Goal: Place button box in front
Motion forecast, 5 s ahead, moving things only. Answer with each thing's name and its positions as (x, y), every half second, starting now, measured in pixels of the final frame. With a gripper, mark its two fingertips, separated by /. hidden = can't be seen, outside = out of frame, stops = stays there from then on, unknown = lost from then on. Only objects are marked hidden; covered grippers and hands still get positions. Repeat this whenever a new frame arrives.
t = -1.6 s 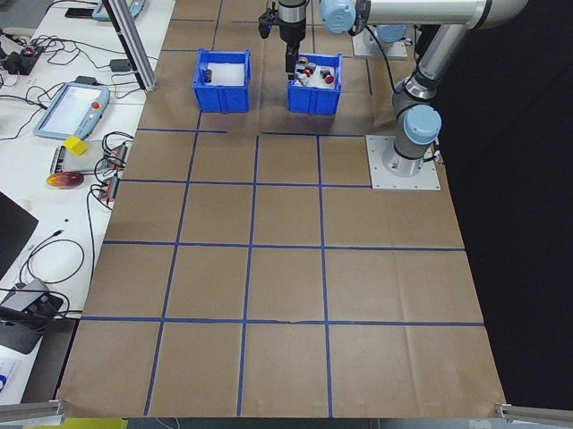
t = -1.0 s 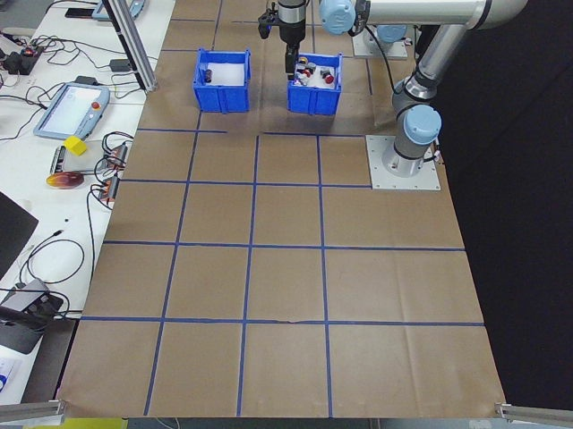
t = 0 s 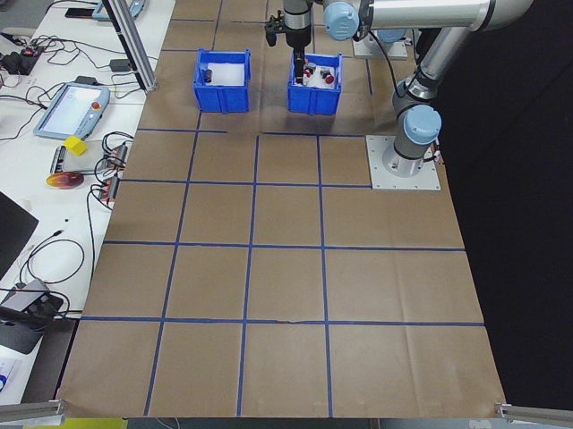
blue bin with many buttons: (314, 84) (314, 84) (314, 84) (314, 84) (314, 84) (314, 84) (314, 84) (314, 84) (314, 84) (312, 84) (298, 87)
blue bin with one button: (222, 81) (222, 81) (222, 81) (222, 81) (222, 81) (222, 81) (222, 81) (222, 81) (214, 62) (206, 40) (212, 26)
robot's left gripper: (299, 82)/(300, 65) (319, 85)/(309, 69) (343, 80)/(323, 70) (358, 68)/(335, 64) (359, 71)/(336, 69) (357, 73)/(335, 70) (353, 75)/(332, 72) (351, 77)/(330, 75) (349, 80)/(331, 78) (336, 82)/(336, 82) (329, 83)/(329, 83)
robot's right gripper: outside outside (250, 14)/(231, 8) (257, 35)/(236, 32) (260, 52)/(239, 51) (256, 67)/(235, 64) (255, 77)/(242, 76) (246, 76)/(243, 75) (240, 66)/(237, 65) (232, 39)/(229, 38) (232, 9)/(229, 9)

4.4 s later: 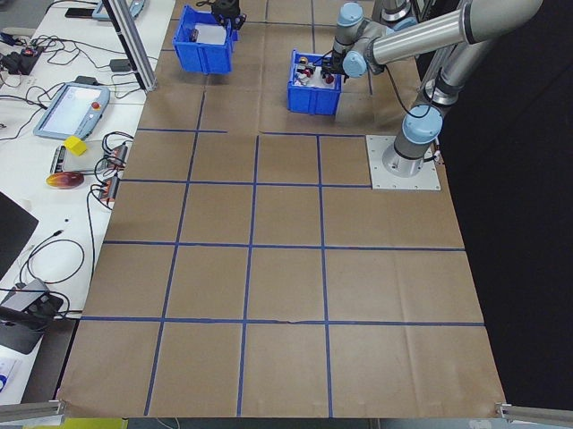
blue bin with many buttons: (314, 84) (300, 86) (286, 88) (271, 90) (248, 84) (225, 79) stops
blue bin with one button: (205, 42) (211, 28) (218, 15) (224, 3) (231, 3) (238, 4) (242, 4) (246, 6) (252, 7) (257, 9) (264, 13)
robot's left gripper: (337, 82)/(336, 82) (331, 83)/(331, 83) (312, 85)/(312, 85) (290, 86)/(290, 86) (259, 74)/(259, 74) (246, 75)/(246, 75) (255, 75)/(234, 71) (255, 73)/(234, 69) (271, 59)/(249, 54) (282, 57)/(264, 42) (289, 69)/(285, 49)
robot's right gripper: (232, 43)/(229, 43) (231, 12)/(228, 12) outside outside outside outside outside outside outside outside (291, 3)/(288, 3)

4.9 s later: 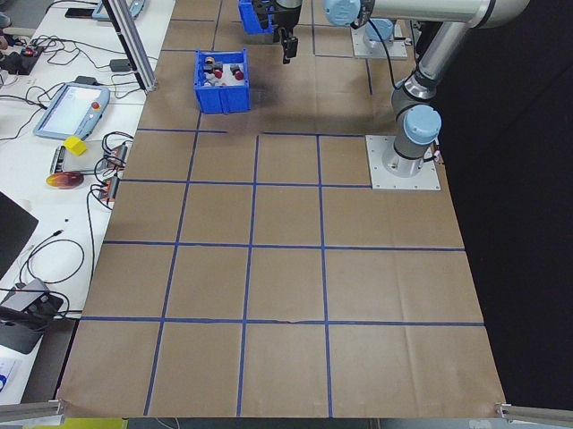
blue bin with one button: (261, 10) (272, 21) (283, 32) (291, 44) (296, 59) (298, 65) (299, 70) (301, 74) stops
robot's left gripper: (287, 65)/(279, 45) (292, 81)/(292, 63) (292, 86)/(292, 69) (285, 86)/(287, 69) (283, 78)/(288, 62) (286, 78)/(290, 62) (289, 81)/(292, 65) (289, 82)/(292, 66) stops
robot's right gripper: outside (298, 13)/(295, 12) (309, 23)/(306, 22) (315, 35)/(312, 35) (319, 50)/(316, 49) (323, 60)/(316, 59) (327, 63)/(307, 60) (324, 45)/(303, 41) (321, 21)/(301, 15) (304, 1)/outside outside

